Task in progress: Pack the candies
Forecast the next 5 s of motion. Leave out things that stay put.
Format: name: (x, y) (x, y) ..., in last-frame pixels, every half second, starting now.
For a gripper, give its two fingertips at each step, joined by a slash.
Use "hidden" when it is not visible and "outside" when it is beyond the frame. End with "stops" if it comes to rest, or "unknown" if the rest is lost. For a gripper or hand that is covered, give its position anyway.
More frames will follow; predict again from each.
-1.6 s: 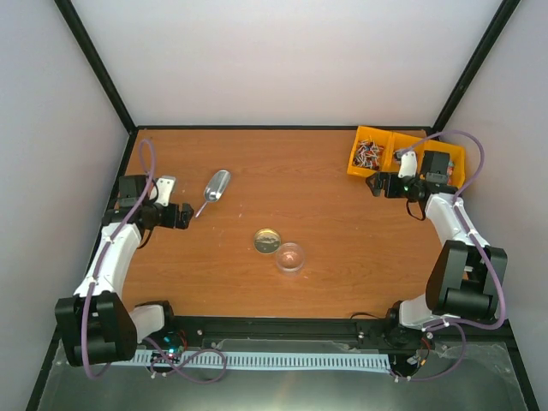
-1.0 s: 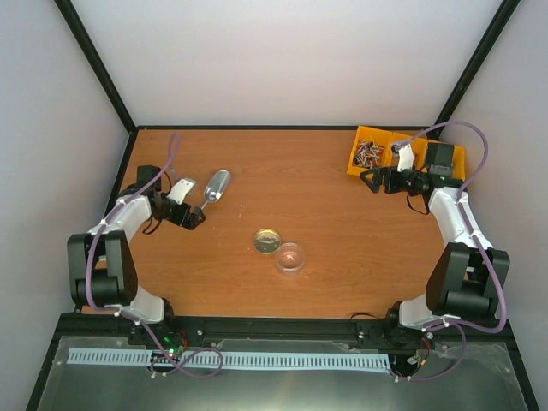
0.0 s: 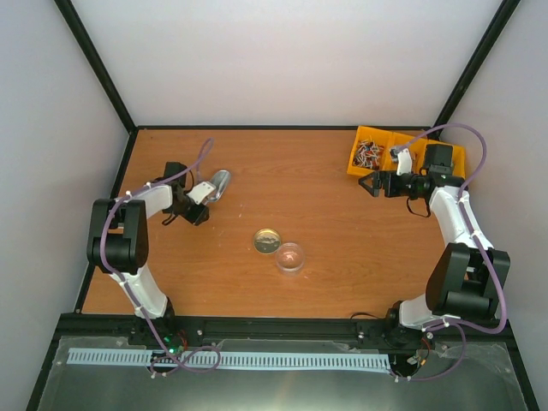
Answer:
metal scoop: (215, 188) (221, 184) (233, 183) (267, 201) (271, 208) (277, 218) (280, 214) (286, 207) (302, 186) (314, 182) (313, 188)
robot's left gripper: (199, 212)/(208, 218) (203, 214)/(205, 215) (213, 206)/(215, 208) (238, 220)/(240, 223) (239, 225)/(240, 228) (245, 231)/(245, 234) (244, 226)/(246, 232) (231, 196)/(246, 230) (220, 175)/(246, 199) (228, 172)/(250, 189) (242, 175)/(254, 204)
robot's right gripper: (360, 181)/(382, 181) (356, 173)/(373, 175) (340, 176)/(358, 172) (319, 191)/(336, 184) (305, 200)/(318, 191) (287, 209)/(295, 203) (288, 212)/(289, 211) (299, 201)/(300, 201) (316, 183)/(316, 182) (329, 183)/(329, 183) (327, 189)/(327, 189)

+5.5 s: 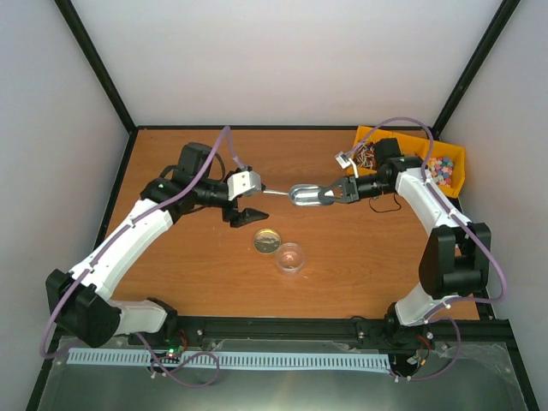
metal scoop: (307, 195) (300, 199) (300, 198) (300, 198) (300, 198) (300, 198) (300, 198) (288, 193) (283, 193) stops
yellow three-compartment candy bin: (407, 161) (407, 161) (407, 161) (407, 161) (407, 161) (407, 161) (407, 161) (407, 161) (407, 161) (402, 165) (395, 171)
small bunch of lollipops: (367, 155) (367, 155) (367, 155) (367, 155) (367, 155) (367, 155) (367, 155) (367, 155) (367, 155) (363, 158) (357, 162)
robot's left gripper: (264, 188)/(267, 216) (267, 193)/(269, 210) (267, 194)/(269, 210) (269, 196)/(270, 211) (275, 195)/(276, 207) (279, 196)/(280, 204) (280, 198)/(280, 200) (268, 191)/(269, 193) (264, 193)/(265, 195) stops
robot's right gripper: (319, 196)/(319, 196) (312, 199)/(312, 199) (312, 199)/(312, 199) (312, 199)/(312, 199) (311, 198)/(311, 198) (311, 199)/(311, 199) (311, 199)/(312, 199) (346, 177)/(363, 171) (390, 177)/(414, 169) (387, 174)/(409, 167) (375, 184)/(395, 178)

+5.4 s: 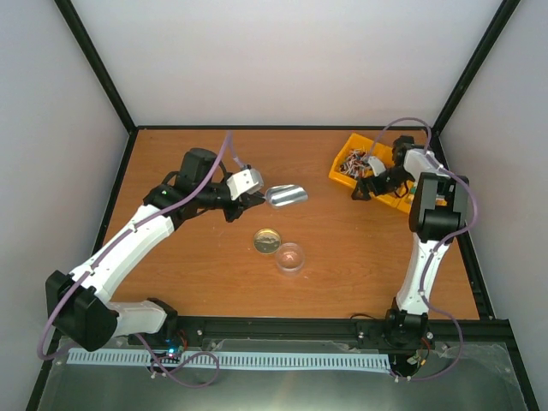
metal scoop: (282, 196) (280, 196) (276, 195) (272, 199) (265, 201) (264, 195) (265, 185) (264, 183) (265, 183) (272, 188) (279, 185)
yellow three-compartment candy bin: (390, 176) (354, 199) (347, 204) (346, 204) (340, 209) (323, 208) (320, 211) stops
small bunch of lollipops: (353, 164) (318, 182) (310, 186) (308, 187) (301, 192) (293, 183) stops
robot's left gripper: (262, 197)/(263, 199) (261, 197)/(262, 199) (257, 195)/(258, 197) (253, 201)/(254, 202) (249, 202)/(250, 204) (252, 194)/(253, 196) (254, 181)/(255, 183) (258, 178)/(259, 180) (262, 179)/(262, 180) (267, 185)/(268, 187) (271, 185)/(272, 187)
robot's right gripper: (352, 199)/(370, 193) (312, 221)/(329, 214) (320, 190)/(337, 177) (348, 189)/(361, 179) (347, 188)/(352, 186) (339, 193)/(341, 192) (335, 195)/(337, 194) stops

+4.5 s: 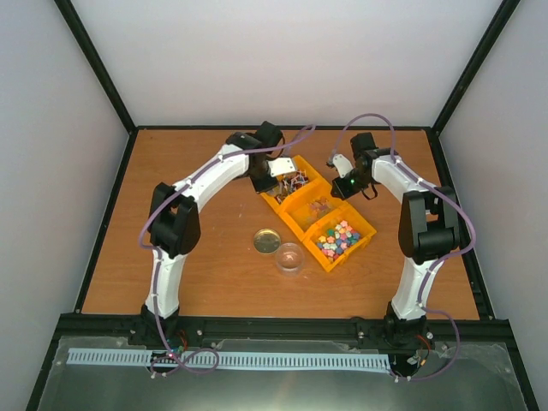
metal scoop: (273, 188) (280, 185) (276, 184) (272, 182) (272, 181) (272, 179) (265, 202) (257, 229) (256, 243) (260, 242) (261, 243)
small bunch of lollipops: (289, 185) (289, 183) (287, 182) (284, 181) (281, 180) (277, 180) (266, 206) (257, 233) (266, 250) (289, 257) (288, 263)
robot's left gripper: (268, 185)/(268, 187) (272, 185)/(273, 187) (266, 188)/(267, 189) (260, 185)/(261, 187) (254, 184)/(255, 185) (255, 183)/(256, 184) (244, 202)/(245, 204) (236, 232)/(236, 234) (239, 245)/(239, 247) (243, 236)/(243, 238) (246, 238)/(246, 241)

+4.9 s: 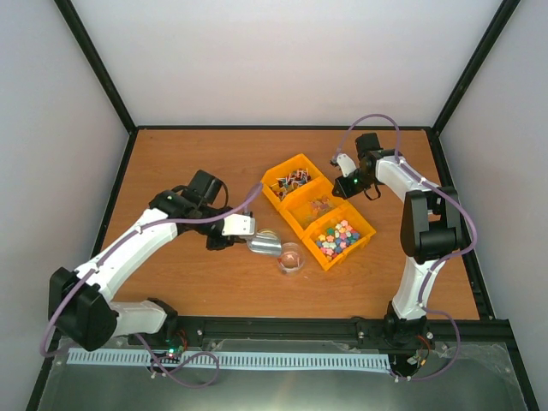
metal scoop: (261, 243) (259, 241) (268, 200) (268, 188) (272, 185) (280, 185) (279, 184) (276, 185) (272, 181) stops
robot's left gripper: (245, 239)/(245, 241) (244, 235)/(244, 237) (256, 197)/(257, 199) (259, 184)/(259, 185) (267, 181)/(267, 183) (277, 184)/(278, 186) (270, 188)/(271, 190) (261, 188)/(262, 189) (259, 186)/(260, 187) (250, 178)/(250, 180) (260, 179)/(261, 181)

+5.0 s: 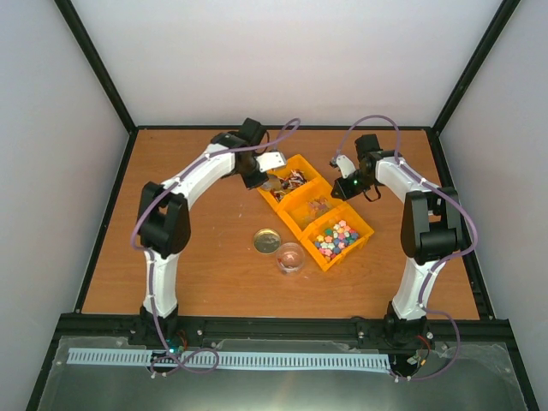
metal scoop: (269, 183) (278, 180) (278, 183) (276, 184) (273, 180) (270, 175) (264, 177) (268, 179) (277, 179) (283, 182) (278, 185)
robot's left gripper: (260, 179)/(260, 181) (271, 180)/(272, 182) (272, 184)/(273, 185) (263, 185)/(263, 187) (259, 184)/(260, 185) (255, 183)/(255, 185) (251, 177)/(252, 179) (258, 173)/(258, 175) (266, 179)/(267, 180) (278, 182)/(278, 184) (263, 187)/(264, 188)

